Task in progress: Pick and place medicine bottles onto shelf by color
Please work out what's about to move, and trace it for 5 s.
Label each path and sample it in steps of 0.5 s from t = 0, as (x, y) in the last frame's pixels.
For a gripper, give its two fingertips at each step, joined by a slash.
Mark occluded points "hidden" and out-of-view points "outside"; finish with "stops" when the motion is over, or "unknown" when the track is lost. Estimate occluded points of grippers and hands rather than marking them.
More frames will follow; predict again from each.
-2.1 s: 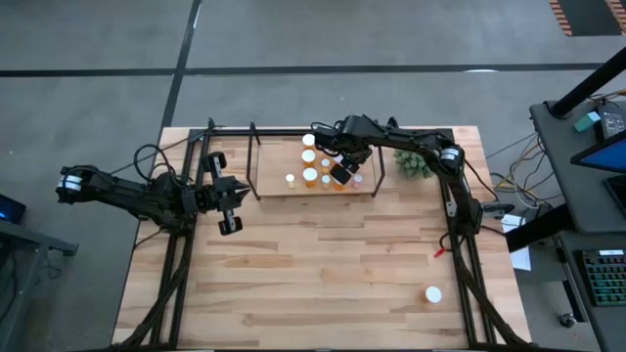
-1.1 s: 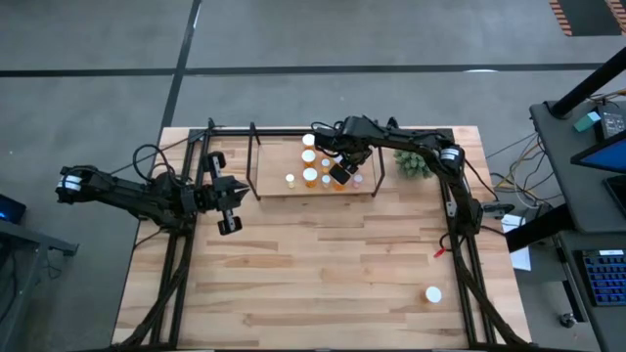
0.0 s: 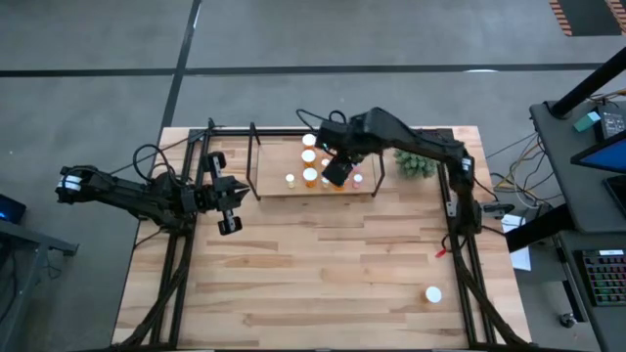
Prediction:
robot's right gripper: (341, 162)/(348, 154) (347, 223)/(353, 213) (369, 273)/(379, 262) (403, 316)/(417, 303) (426, 309)/(444, 300) (423, 304)/(443, 295) (424, 301)/(441, 294) (416, 299)/(428, 294) (349, 269)/(356, 258) (324, 248)/(328, 235) (311, 250)/(313, 237)

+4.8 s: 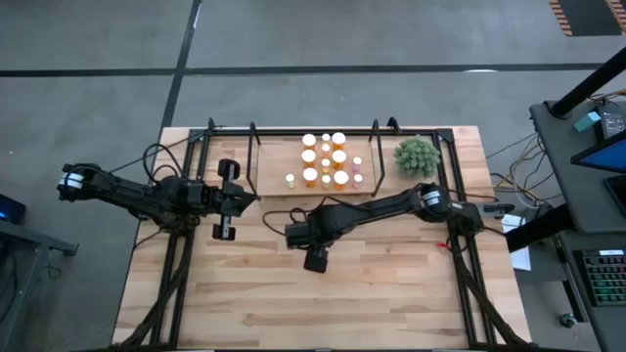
robot's left gripper: (254, 196)/(254, 196) (254, 196)/(254, 196) (254, 196)/(254, 196) (256, 198)/(256, 198) (256, 199)/(256, 199) (270, 206)/(270, 206) (314, 211)/(314, 211) (338, 207)/(338, 207) (345, 191)/(345, 191) (335, 203)/(335, 203) (317, 226)/(317, 242)
robot's right gripper: (316, 248)/(319, 236) (308, 251)/(310, 238) (310, 248)/(314, 229) (323, 253)/(325, 232) (326, 255)/(326, 236) (335, 240)/(332, 223) (360, 227)/(359, 210) (385, 213)/(385, 196) (393, 201)/(396, 183) stops

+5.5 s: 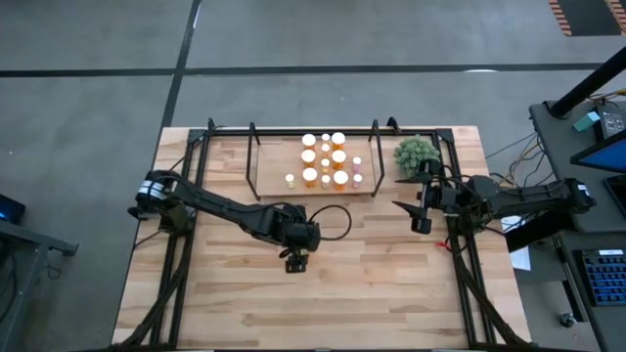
robot's left gripper: (308, 231)/(308, 254) (308, 233)/(308, 254) (308, 237)/(308, 251) (306, 231)/(307, 243) (273, 189)/(280, 199) (269, 188)/(278, 195) (267, 179)/(277, 186) (266, 178)/(276, 185) (266, 176)/(278, 183) (266, 177)/(279, 185) (270, 178)/(277, 189)

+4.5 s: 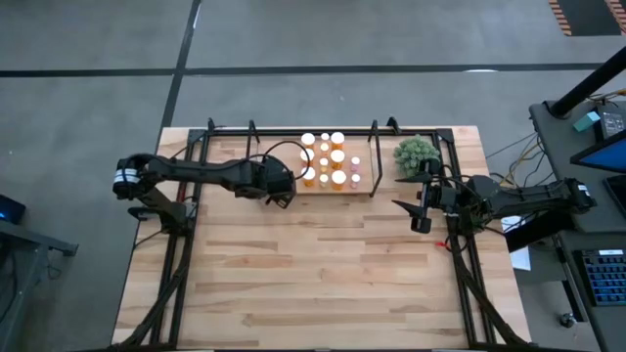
robot's left gripper: (266, 177)/(279, 185) (270, 178)/(277, 189) (275, 181)/(275, 181) (271, 178)/(271, 178) (273, 177)/(273, 177) (271, 179)/(271, 179) (277, 176)/(277, 176) (288, 202)/(288, 202) (257, 198)/(257, 198) (239, 193)/(239, 193) (239, 198)/(239, 198)
robot's right gripper: (392, 200)/(394, 182) (392, 200)/(394, 182) (392, 200)/(394, 182) (392, 200)/(394, 182) (392, 199)/(394, 182) (392, 199)/(394, 182) (391, 200)/(394, 182) (403, 199)/(406, 181) (411, 201)/(413, 183) (407, 204)/(410, 187) (403, 207)/(404, 194)

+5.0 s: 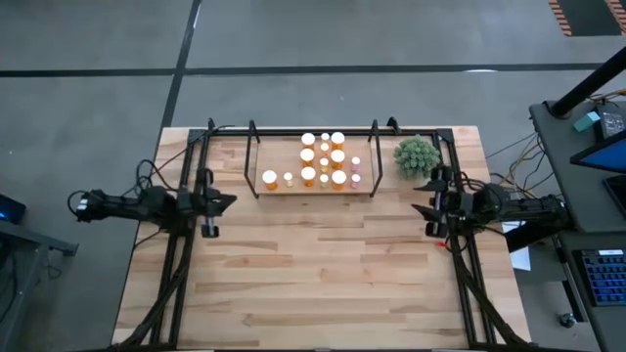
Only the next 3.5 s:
robot's right gripper: (403, 207)/(404, 194) (393, 217)/(392, 207) stops

